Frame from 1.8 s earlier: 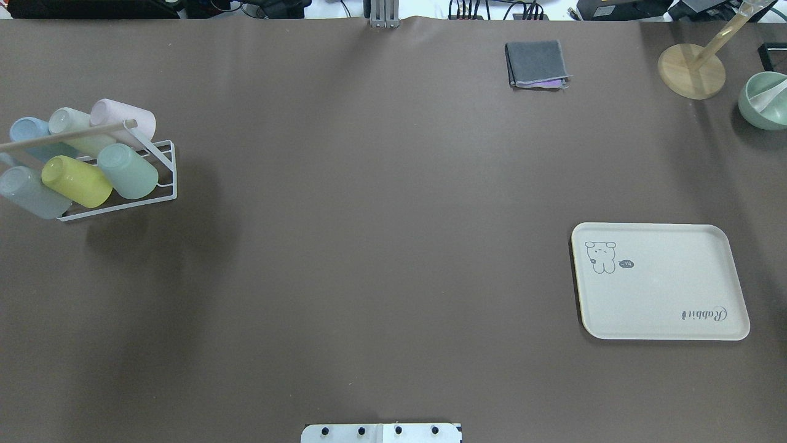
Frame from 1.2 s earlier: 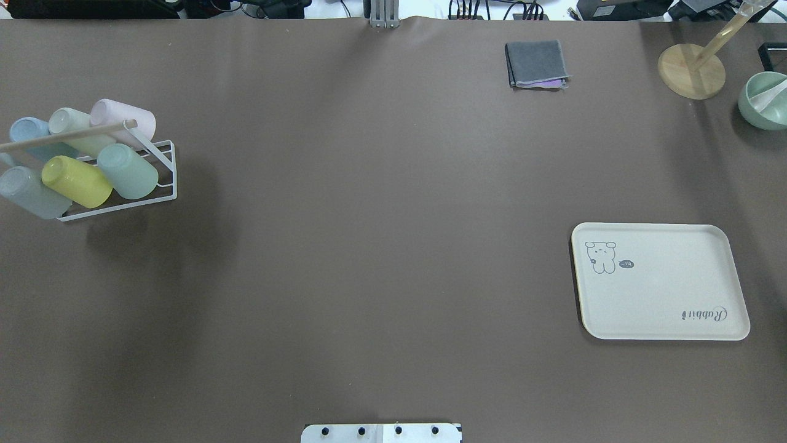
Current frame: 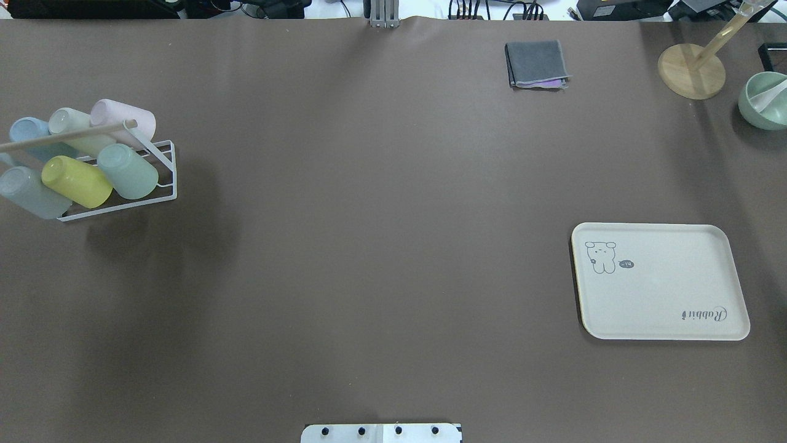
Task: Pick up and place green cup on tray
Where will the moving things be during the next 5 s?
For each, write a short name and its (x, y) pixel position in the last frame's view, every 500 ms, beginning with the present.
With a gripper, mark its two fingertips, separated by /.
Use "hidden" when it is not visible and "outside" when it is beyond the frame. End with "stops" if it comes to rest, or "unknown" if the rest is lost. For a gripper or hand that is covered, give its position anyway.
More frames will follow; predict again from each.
robot's left gripper: outside outside outside outside outside/(11, 208) (30, 134)/(47, 191) (100, 114)/(85, 165) (142, 124)/(118, 169) (155, 141)/(129, 184) (155, 141)/(124, 180) (146, 142)/(115, 180)
robot's right gripper: outside outside outside (760, 199)/outside (745, 230)/outside (737, 250)/(779, 256) (725, 261)/(767, 265) (720, 266)/(762, 269) (721, 268)/(762, 271) (720, 274)/(762, 277) (719, 278)/(753, 280)

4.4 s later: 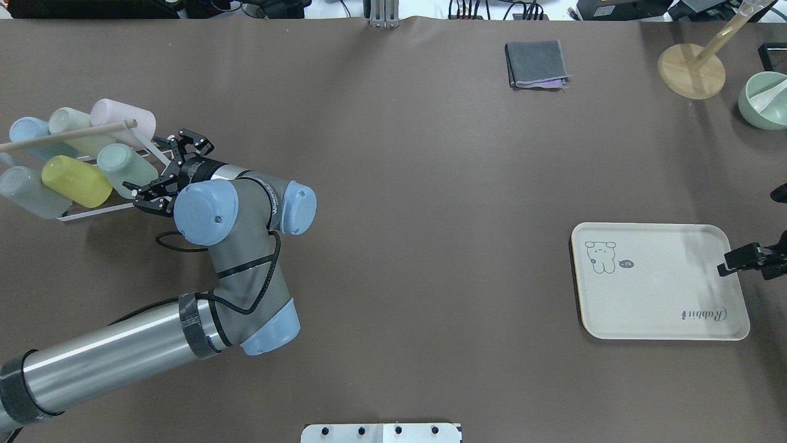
green cup: (128, 171) (128, 171) (127, 170) (127, 169) (127, 168) (127, 167) (122, 162) (108, 152) (109, 146) (169, 151) (229, 146)
white rectangular tray: (659, 281) (659, 281) (659, 281) (659, 281) (659, 281) (659, 281) (658, 281) (653, 267) (623, 232) (527, 165) (447, 154)
robot's left gripper: (156, 141)/(126, 180) (147, 142)/(116, 179) (140, 145)/(110, 182) (139, 145)/(109, 181) (138, 142)/(106, 177) (133, 143)/(102, 178) (124, 142)/(100, 169) (102, 123)/(77, 153) (88, 123)/(64, 158) (127, 145)/(138, 185) (200, 160)/(235, 180)
robot's right gripper: (721, 273)/(762, 276) (719, 277)/(755, 280) (720, 279)/(748, 281) (723, 280)/(742, 281) (726, 280)/(738, 281) (727, 281)/(738, 282) (731, 282)/(734, 282) (728, 267)/(730, 267) (707, 213)/(709, 213) (607, 146)/(609, 147) (527, 156)/(529, 157)

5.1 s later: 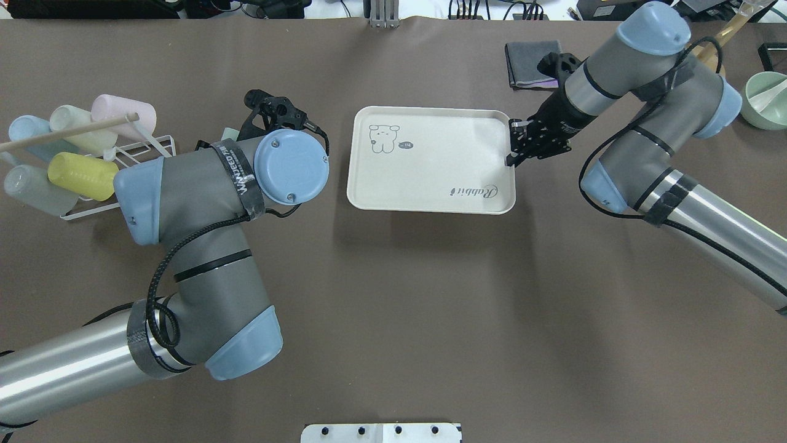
green cup: (242, 143) (308, 123) (338, 104) (348, 97) (347, 109) (353, 122) (364, 136) (377, 147) (375, 151) (371, 152) (373, 161)
white rectangular tray: (432, 160) (386, 173) (380, 176) stops
robot's left gripper: (216, 159)/(253, 174) (296, 132)/(331, 135) (328, 109)/(363, 110) (338, 106)/(372, 105) (337, 118)/(369, 114) (341, 129)/(371, 123) (358, 143)/(388, 135) (367, 153)/(398, 148) (362, 155)/(393, 150) (359, 157)/(389, 151) (355, 163)/(394, 156)
robot's right gripper: (512, 162)/(514, 162) (460, 173)/(462, 174) (454, 175)/(456, 175) (447, 174)/(460, 176) (462, 156)/(499, 161) (539, 115)/(581, 124) (652, 94)/(703, 99) outside outside outside outside

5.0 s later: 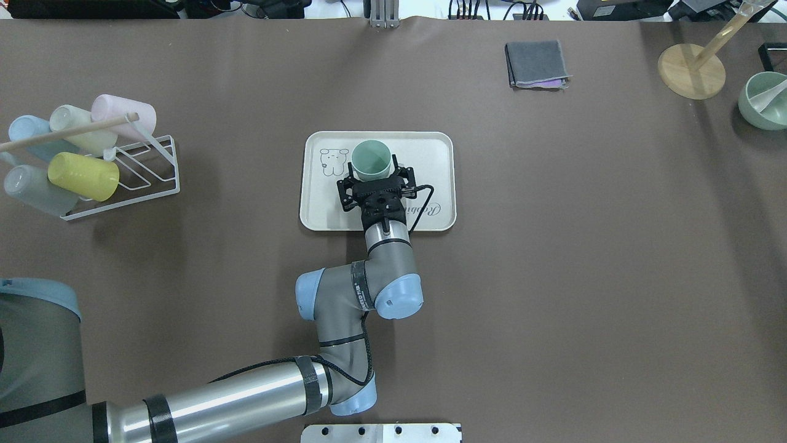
robot's left gripper: (355, 162)/(393, 156) (356, 166)/(399, 159) (349, 165)/(392, 159) (352, 159)/(396, 155) (357, 151)/(402, 150) (353, 135)/(398, 135) (356, 115)/(402, 119) (335, 65)/(380, 78) (238, 22)/(283, 31) (70, 3)/(122, 6) outside

